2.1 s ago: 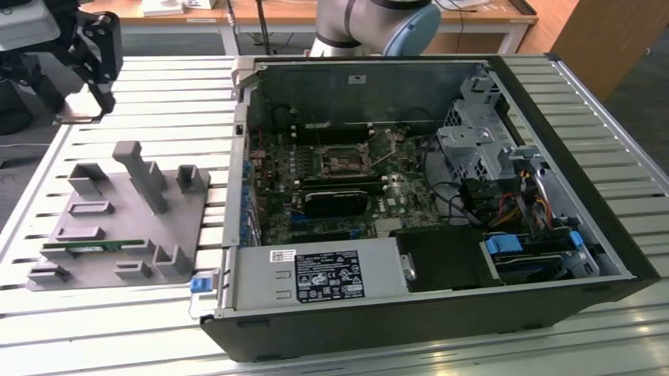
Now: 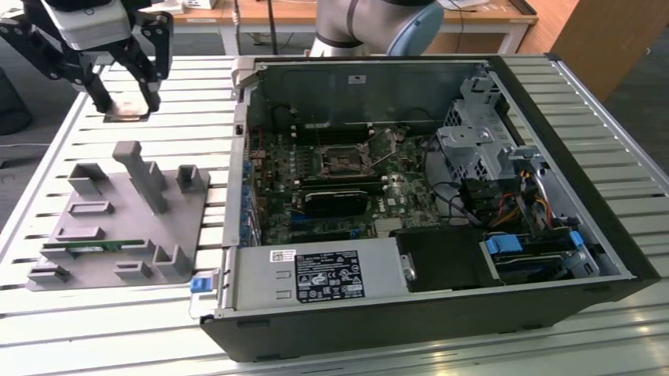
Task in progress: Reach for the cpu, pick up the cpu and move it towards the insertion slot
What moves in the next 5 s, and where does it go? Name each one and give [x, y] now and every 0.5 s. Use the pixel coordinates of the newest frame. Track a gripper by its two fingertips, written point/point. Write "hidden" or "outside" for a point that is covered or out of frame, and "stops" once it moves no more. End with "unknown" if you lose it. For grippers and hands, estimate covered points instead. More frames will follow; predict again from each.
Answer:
square silver CPU: [128, 108] [136, 107] [144, 107] [152, 107] [160, 106] [168, 105] [175, 105] [182, 104] [189, 104] [197, 104] [204, 104]
black two-finger gripper: [103, 109]/[154, 107] [112, 108]/[162, 107] [121, 108]/[170, 107] [130, 108]/[178, 106] [138, 107]/[186, 106] [145, 107]/[193, 106] [152, 107]/[200, 106] [160, 106]/[207, 105] [167, 106]/[214, 104] [174, 106]/[222, 104] [181, 106]/[229, 104]

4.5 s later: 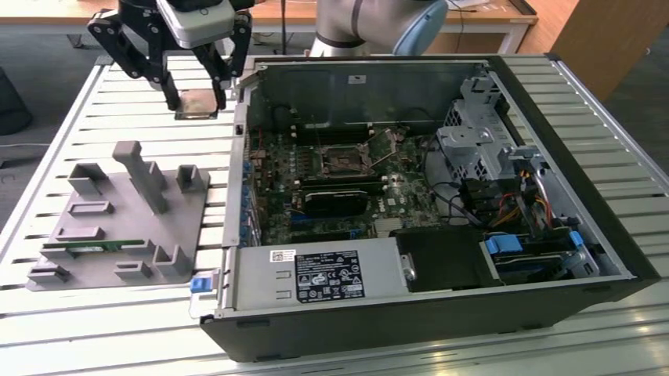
square silver CPU: [197, 104] [204, 104] [212, 103] [220, 103] [232, 103] [246, 102] [260, 100] [272, 98] [284, 96] [295, 93] [304, 89]
black two-finger gripper: [174, 106]/[222, 104] [181, 106]/[229, 104] [189, 106]/[236, 104] [198, 105]/[245, 104] [210, 105]/[256, 104] [224, 104]/[270, 103] [238, 102]/[284, 101] [250, 99]/[296, 98] [262, 98]/[307, 96] [273, 94]/[318, 93] [283, 90]/[327, 90]

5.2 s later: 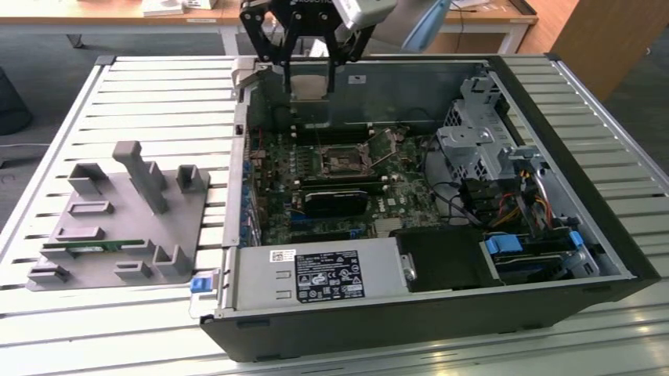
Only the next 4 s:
square silver CPU: [308, 88] [318, 84] [326, 81] [335, 77] [343, 73] [350, 69] [355, 67] [359, 65] [362, 64]
black two-finger gripper: [287, 89]/[331, 89] [297, 86]/[340, 85] [306, 82]/[348, 81] [315, 79]/[357, 78] [323, 75]/[364, 74] [331, 72]/[371, 70] [337, 69]/[376, 68] [341, 67]/[379, 66] [343, 66]/[382, 65]

